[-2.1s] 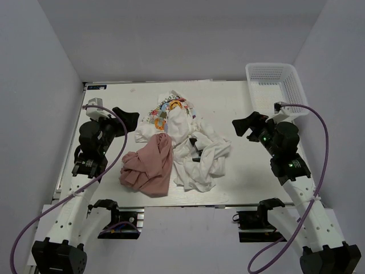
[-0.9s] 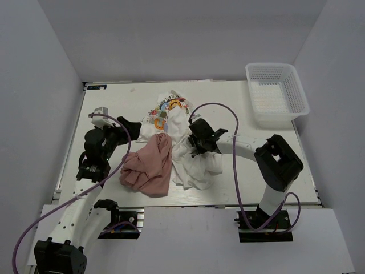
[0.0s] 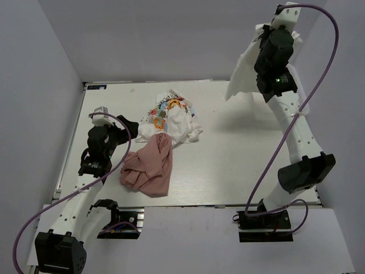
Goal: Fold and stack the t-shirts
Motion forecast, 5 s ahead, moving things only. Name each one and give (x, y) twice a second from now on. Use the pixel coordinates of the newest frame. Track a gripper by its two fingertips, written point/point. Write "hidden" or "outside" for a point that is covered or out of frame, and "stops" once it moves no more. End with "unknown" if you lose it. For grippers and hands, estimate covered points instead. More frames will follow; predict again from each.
white t-shirt with black print: (261, 64) (276, 82) (273, 94) (273, 94) (273, 94) (273, 94) (273, 94) (273, 94) (273, 94) hidden hidden
white t-shirt with colorful cartoon print: (171, 119) (171, 119) (171, 119) (170, 119) (176, 111) (197, 85) (261, 75) (296, 63) (302, 68) (273, 90) (274, 91)
robot's left gripper: (121, 128)/(137, 123) (118, 128)/(134, 121) (120, 128)/(135, 121) (123, 135)/(137, 126) (123, 136)/(137, 127) (123, 136)/(136, 127) (127, 134)/(141, 125) (127, 131)/(141, 123) (129, 131)/(142, 123) (128, 139)/(142, 130) (124, 157)/(137, 146)
robot's right gripper: (279, 30)/(279, 30) (280, 57)/(298, 60) (213, 75)/(230, 71) (170, 122)/(182, 114) (174, 117)/(174, 117) (211, 52)/(212, 52) (298, 25)/(300, 25) outside (327, 11)/(328, 11) (284, 79)/(286, 80) (270, 63)/(291, 65)

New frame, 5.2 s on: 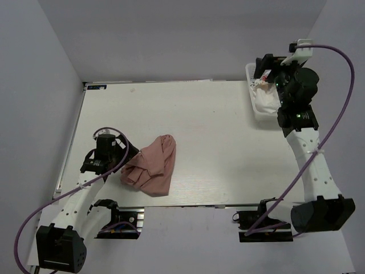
dusty pink t-shirt: (151, 167) (151, 167) (151, 167) (159, 127) (170, 79) (178, 107) (171, 129) (170, 136) (170, 140) stops
robot's left gripper: (124, 162)/(138, 150) (127, 167)/(135, 161) (133, 161)/(133, 161) (135, 140)/(135, 140) (121, 67)/(121, 67) (98, 71)/(98, 71) (124, 69)/(124, 69) (125, 111)/(140, 101) (141, 150)/(154, 141) (149, 157)/(162, 150) (147, 155)/(161, 147)
robot's right gripper: (258, 59)/(281, 58) (181, 122)/(196, 117) (161, 145)/(173, 140) (177, 122)/(177, 122) (217, 55)/(217, 55) (244, 53)/(244, 53) (204, 68)/(204, 68) (188, 114)/(204, 108) (179, 167)/(191, 155) (181, 177)/(188, 171) (191, 172)/(192, 171)

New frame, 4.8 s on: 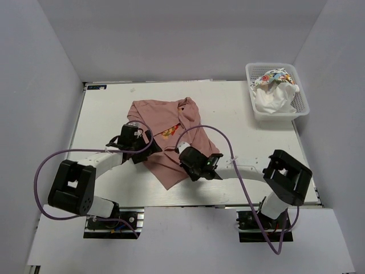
dusty pink t-shirt: (171, 140) (172, 140) (173, 141) (173, 142) (170, 143) (162, 146) (167, 143) (170, 143) (170, 143) (170, 144) (172, 141)
robot's left gripper: (147, 158)/(161, 150) (146, 153)/(161, 145) (145, 153)/(160, 144) (143, 153)/(158, 144) (133, 151)/(148, 142) (125, 152)/(141, 144) (125, 152)/(141, 144) (126, 153)/(142, 145) (133, 179)/(150, 170) (131, 192)/(147, 183) (143, 182)/(143, 182)
robot's right gripper: (190, 174)/(191, 173) (193, 172)/(194, 171) (198, 173)/(198, 173) (200, 179)/(201, 178) (206, 187)/(208, 186) (204, 182)/(204, 182) (242, 147)/(242, 147) (249, 160)/(249, 160) (241, 158)/(241, 158) (244, 155)/(244, 155) (243, 154)/(243, 154)

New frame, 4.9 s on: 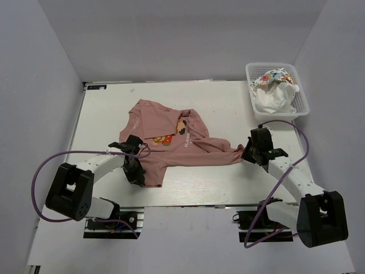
dusty pink t-shirt: (170, 144) (180, 125) (189, 106) (179, 133) (177, 151) (178, 159) (179, 161) (179, 153) (177, 127) stops
robot's left gripper: (143, 184)/(143, 184) (135, 112)/(135, 112) (95, 63)/(95, 63) (22, 58)/(22, 58) (115, 51)/(115, 51) (126, 104)/(142, 100) (123, 113)/(140, 108) (128, 125)/(144, 121) (136, 96)/(150, 91) (128, 95)/(145, 89) (124, 168)/(140, 156)
robot's right gripper: (244, 155)/(244, 155) (244, 123)/(244, 123) (300, 80)/(300, 80) (351, 98)/(351, 98) (263, 92)/(263, 92) (224, 113)/(240, 118) (221, 124)/(237, 127) (217, 128)/(232, 130) (214, 98)/(228, 101) (211, 97)/(227, 97) (222, 126)/(239, 129)

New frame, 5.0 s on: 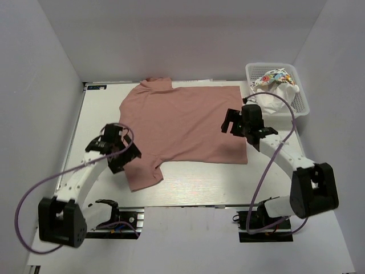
dusty pink t-shirt: (177, 127) (177, 127) (177, 127) (177, 127) (177, 127) (177, 127) (178, 126) (179, 124) (179, 116) (180, 112) (180, 111)
robot's left gripper: (124, 168)/(140, 156) (128, 195)/(142, 181) (132, 193)/(137, 188) (138, 183)/(138, 183) (140, 179)/(140, 179) (140, 179)/(140, 179) (136, 178)/(136, 178) (138, 151)/(138, 151) (140, 121)/(140, 121) (133, 109)/(133, 109) (129, 106)/(142, 96)
robot's right gripper: (222, 126)/(239, 129) (228, 121)/(245, 126) (230, 123)/(247, 128) (235, 143)/(252, 150) (235, 158)/(251, 166) (237, 155)/(251, 162) (244, 160)/(244, 160) (241, 148)/(241, 148) (238, 119)/(238, 119) (241, 108)/(241, 108) (231, 101)/(243, 106)

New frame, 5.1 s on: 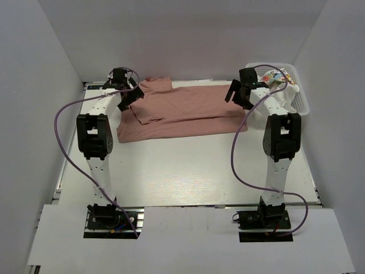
dusty pink t-shirt: (180, 111) (175, 118) (170, 126) (166, 132) (168, 133) (172, 138) (177, 142) stops
robot's left gripper: (128, 108)/(141, 98) (131, 130)/(144, 120) (124, 161)/(138, 149) (123, 161)/(137, 148) (124, 157)/(139, 146) (127, 154)/(141, 143) (133, 157)/(147, 147) (142, 156)/(142, 156) (144, 147)/(144, 147) (150, 136)/(150, 136) (151, 127)/(165, 125)
robot's right gripper: (228, 102)/(243, 108) (217, 120)/(233, 124) (216, 151)/(233, 154) (216, 140)/(233, 142) (208, 125)/(223, 128) (218, 145)/(233, 150) (225, 148)/(241, 155) (229, 148)/(245, 154) (229, 146)/(246, 153) stops

